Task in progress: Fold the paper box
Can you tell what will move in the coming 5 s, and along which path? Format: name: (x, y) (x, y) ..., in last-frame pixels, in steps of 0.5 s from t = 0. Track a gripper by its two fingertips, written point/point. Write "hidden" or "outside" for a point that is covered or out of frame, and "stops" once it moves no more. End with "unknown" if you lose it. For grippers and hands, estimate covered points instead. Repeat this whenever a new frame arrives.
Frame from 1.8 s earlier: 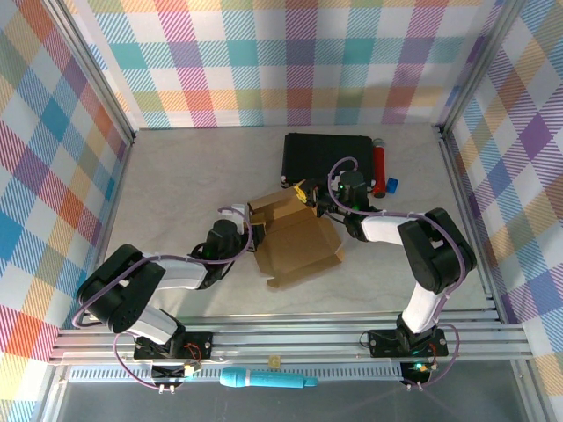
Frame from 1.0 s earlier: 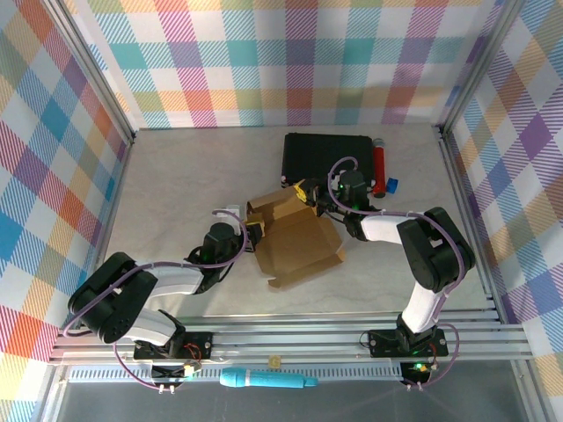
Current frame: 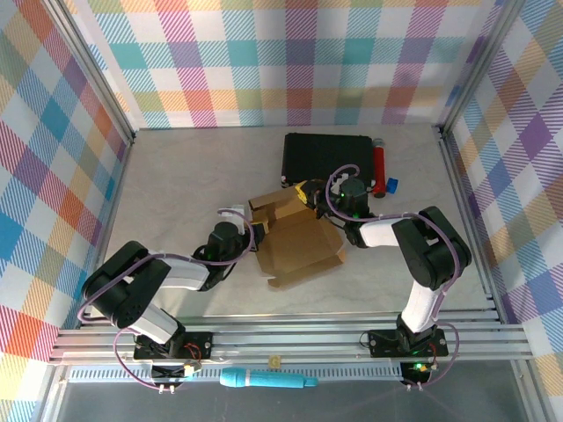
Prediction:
brown cardboard box: (295, 236) (294, 235) (294, 233) (294, 233) (287, 223) (285, 213) (287, 217) stops
robot's left gripper: (253, 222)/(262, 223) (251, 216)/(261, 216) (254, 212)/(257, 212) (254, 210)/(254, 210) (245, 209)/(245, 209) (236, 174)/(237, 174) (239, 193)/(240, 193) stops
robot's right gripper: (297, 187)/(297, 188) (297, 187)/(297, 187) (298, 185)/(298, 185) (300, 183)/(300, 183) (320, 162)/(324, 176) (353, 134)/(358, 142) (311, 140)/(321, 144) (305, 156)/(317, 160) (304, 145)/(320, 151) (303, 150)/(318, 158) (303, 152)/(306, 155)

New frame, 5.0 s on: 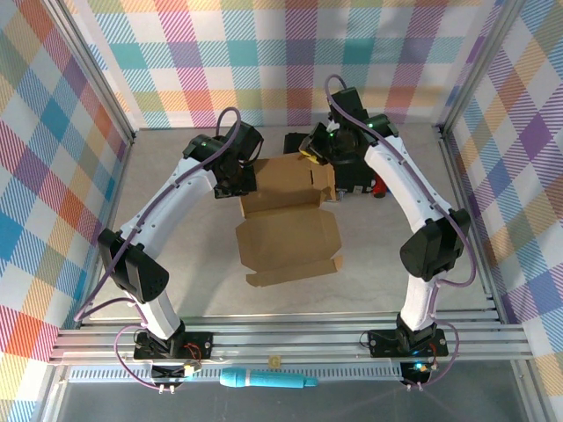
brown cardboard box: (288, 218) (288, 216) (287, 215) (286, 215) (285, 216) (287, 215) (289, 215) (288, 213) (286, 214) (295, 206) (296, 206)
robot's left gripper: (239, 190)/(240, 190) (239, 189)/(240, 189) (239, 186)/(240, 186) (239, 186)/(240, 185) (240, 186)/(241, 186) (240, 186)/(241, 186) (241, 186)/(242, 186) (241, 186)/(242, 185) (239, 187)/(240, 187) (248, 189)/(249, 189) (254, 189)/(255, 188)
robot's right gripper: (303, 152)/(307, 155) (319, 164)/(329, 172) (312, 198)/(325, 202) (311, 186)/(319, 188) (297, 195)/(306, 197) (330, 160)/(347, 162) (332, 171)/(338, 171) (317, 175)/(318, 175) (296, 176)/(309, 173) (347, 111)/(353, 120) (331, 153)/(334, 161)

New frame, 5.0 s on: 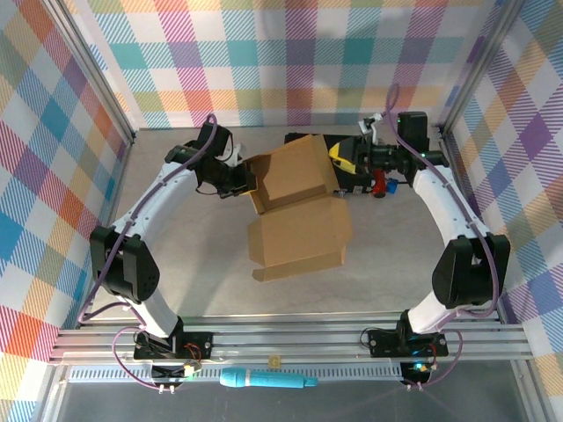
robot's left gripper: (254, 189)/(255, 188) (253, 188)/(254, 187) (252, 189)/(253, 189) (250, 189)/(250, 189) (248, 190)/(249, 189) (244, 187)/(245, 187) (243, 187)/(244, 187) (242, 189)/(242, 189) (240, 190)/(241, 190) (239, 190)/(239, 189) (235, 187)/(237, 186)
robot's right gripper: (330, 154)/(334, 161) (319, 160)/(326, 164) (314, 167)/(324, 166) (314, 167)/(321, 165) (318, 164)/(320, 164) (320, 162)/(321, 161) (319, 161)/(320, 161) (317, 169)/(325, 167) (318, 176)/(322, 174) (317, 170)/(318, 169) (315, 173)/(316, 172)

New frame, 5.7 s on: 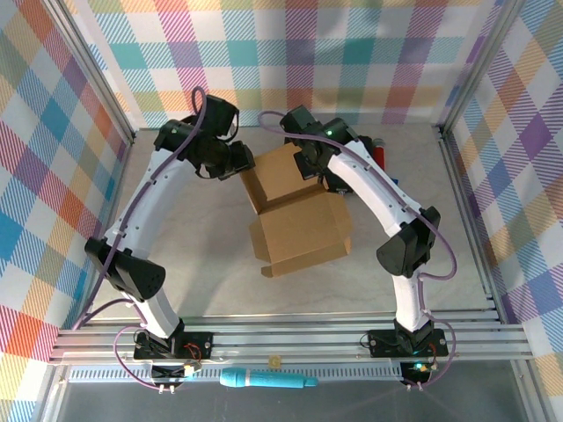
robot's left gripper: (237, 170)/(248, 166) (238, 171)/(255, 172) (236, 188)/(252, 184) (247, 184)/(252, 182) (245, 186)/(246, 186) (242, 181)/(258, 176) (242, 163)/(261, 166) (263, 153)/(278, 163) (245, 165)/(266, 169) (238, 209)/(257, 204) (252, 206)/(252, 206)

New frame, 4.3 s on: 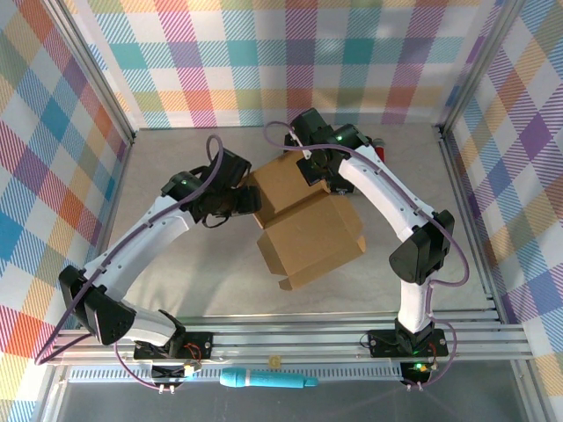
brown cardboard box: (301, 218) (300, 217) (283, 199) (266, 180) (259, 170) (286, 165) (301, 180) (304, 204) (296, 212) stops
robot's left gripper: (234, 205)/(254, 202) (250, 207)/(254, 206) (245, 203)/(245, 203) (222, 204)/(222, 204) (223, 201)/(223, 201) (226, 215)/(232, 193) (215, 185)/(229, 170) (239, 172)/(249, 167) (257, 167)/(268, 175) (270, 171)/(278, 181) (273, 178)/(275, 181)
robot's right gripper: (316, 169)/(317, 169) (316, 169)/(316, 169) (305, 154)/(329, 146) (311, 179)/(330, 184) (296, 188)/(306, 192) (313, 178)/(314, 178) (329, 193)/(331, 193) (346, 206)/(347, 205) (331, 195)/(332, 194) (330, 194)/(331, 193) (327, 193)/(327, 192)

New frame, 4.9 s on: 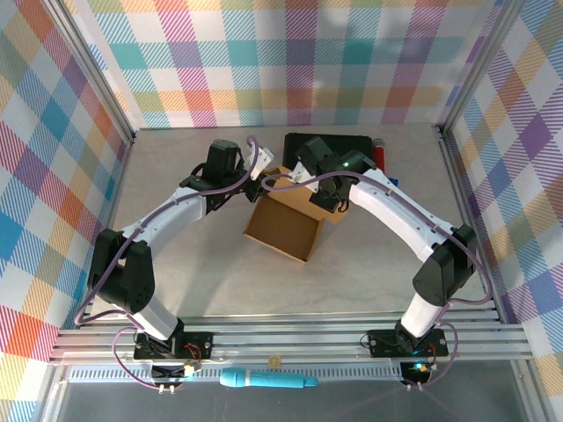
brown cardboard box: (295, 212) (289, 222) (287, 214) (288, 200) (287, 200) (286, 202) (282, 207) (278, 211) (279, 211) (281, 210) (283, 206)
robot's left gripper: (273, 177)/(276, 181) (267, 182)/(267, 182) (253, 190)/(253, 190) (249, 193)/(249, 193) (247, 193)/(247, 193) (247, 190)/(247, 190) stops
robot's right gripper: (327, 192)/(328, 191) (318, 195)/(320, 192) (316, 172)/(341, 164) (351, 153)/(361, 166) (321, 139)/(328, 152) (306, 161)/(313, 175) (307, 166)/(313, 181) (306, 176)/(312, 192) (313, 187)/(320, 203) (318, 182)/(324, 201) (327, 168)/(332, 187)

